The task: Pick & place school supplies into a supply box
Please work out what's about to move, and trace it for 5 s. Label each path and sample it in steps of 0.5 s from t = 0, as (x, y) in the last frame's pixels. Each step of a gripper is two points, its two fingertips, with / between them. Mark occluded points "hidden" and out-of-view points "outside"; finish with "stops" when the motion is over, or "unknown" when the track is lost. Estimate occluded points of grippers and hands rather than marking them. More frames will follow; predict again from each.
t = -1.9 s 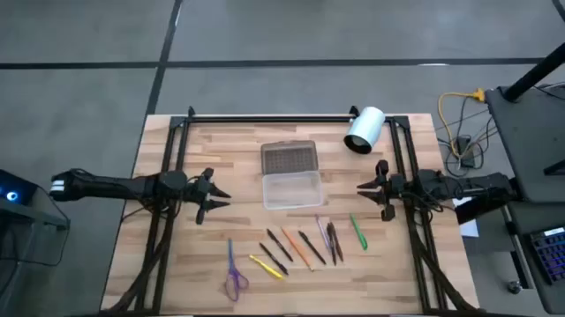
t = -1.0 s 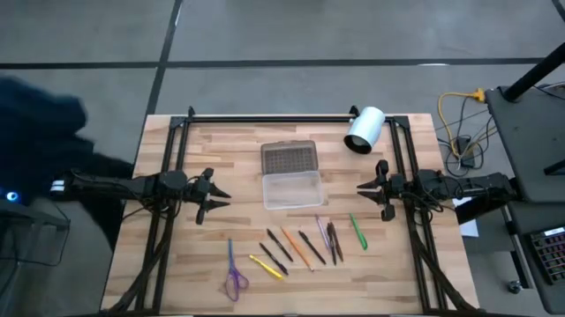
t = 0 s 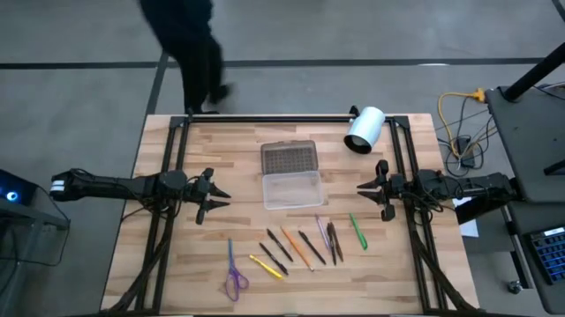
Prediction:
robot's right gripper: (357, 192)/(356, 188) (357, 192)/(356, 188) (357, 192)/(356, 188) (358, 190)/(357, 188) (367, 190)/(365, 187) (385, 184)/(383, 180) (368, 182)/(367, 179) (366, 189)/(365, 186) (365, 188)/(364, 186) (369, 182)/(370, 179) (372, 188)/(375, 186)

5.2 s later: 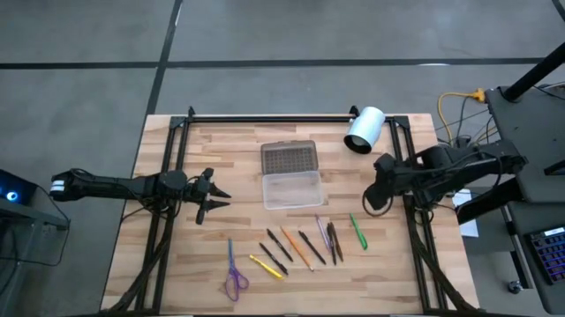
green pen: (358, 232) (358, 232) (358, 232) (358, 232) (358, 232) (358, 232) (358, 232) (359, 232) (360, 232) (361, 232) (347, 214)
robot's right gripper: (374, 191)/(376, 190) (370, 209)/(373, 207) (366, 216)/(369, 214) (361, 220)/(363, 219) (359, 221)/(361, 219) (359, 220)/(362, 218) (357, 224)/(359, 222) (353, 228)/(356, 226) (354, 229)/(356, 228) (356, 229)/(356, 228) (346, 211)/(346, 211)

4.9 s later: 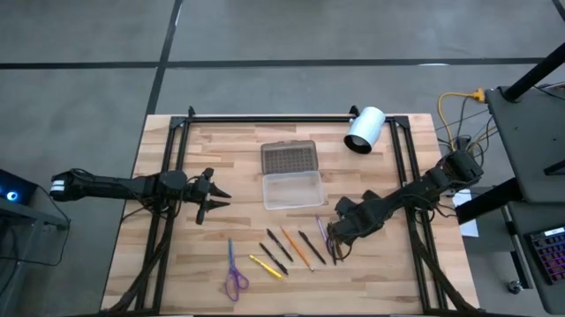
green pen: (351, 220) (334, 198) (314, 185) (300, 181) (296, 183) (292, 183) (295, 179) stops
robot's right gripper: (352, 216)/(352, 216) (329, 194)/(329, 194) (307, 182)/(307, 182) (294, 179)/(294, 179) (290, 180)/(290, 180) (288, 182)/(288, 182) (291, 179)/(291, 179) (291, 180)/(292, 176) (292, 181)/(292, 176) (292, 182)/(294, 179) (289, 215)/(290, 211)

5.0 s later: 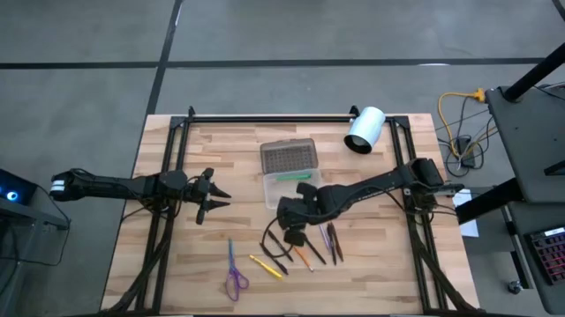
black pen: (332, 244) (332, 244) (332, 244) (332, 244) (332, 244) (332, 244) (332, 244) (332, 244) (332, 244) (334, 243) (342, 239)
brown pen: (336, 241) (336, 241) (336, 241) (336, 241) (336, 241) (336, 241) (336, 241) (336, 241) (336, 241) (338, 240) (347, 236)
robot's right gripper: (289, 219)/(290, 215) (292, 232)/(294, 229) (306, 235)/(309, 232) (314, 231)/(317, 229) (322, 225)/(325, 223) (313, 222)/(316, 220) (318, 221)/(321, 219) stops

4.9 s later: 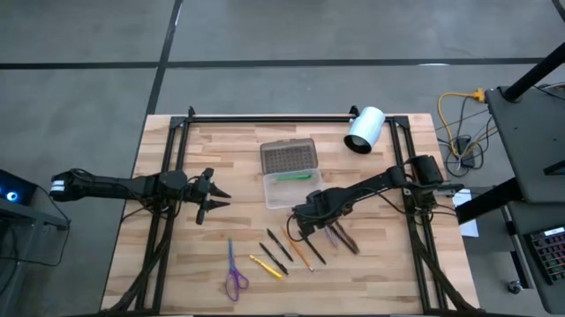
light purple pen: (327, 229) (315, 226) hidden hidden hidden hidden hidden hidden hidden hidden hidden
robot's right gripper: (321, 221)/(321, 221) (304, 221)/(304, 221) (292, 217)/(292, 217) (289, 205)/(289, 205) (287, 186)/(287, 186) (288, 179)/(288, 179) stops

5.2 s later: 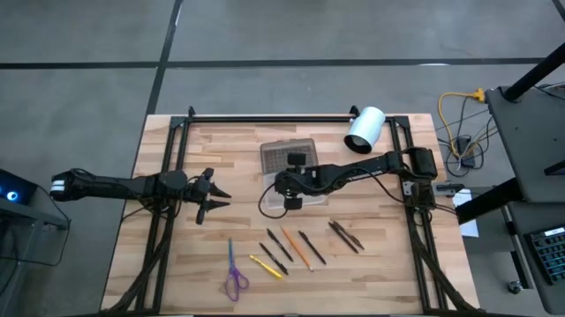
robot's right gripper: (283, 179)/(283, 177) (284, 184)/(285, 181) (285, 188)/(286, 185) (286, 199)/(288, 196) (301, 216)/(303, 213) (310, 229)/(312, 227) (310, 230)/(312, 228) (314, 239)/(315, 236) (327, 235)/(329, 231) (340, 231)/(345, 223) (346, 234)/(350, 227)

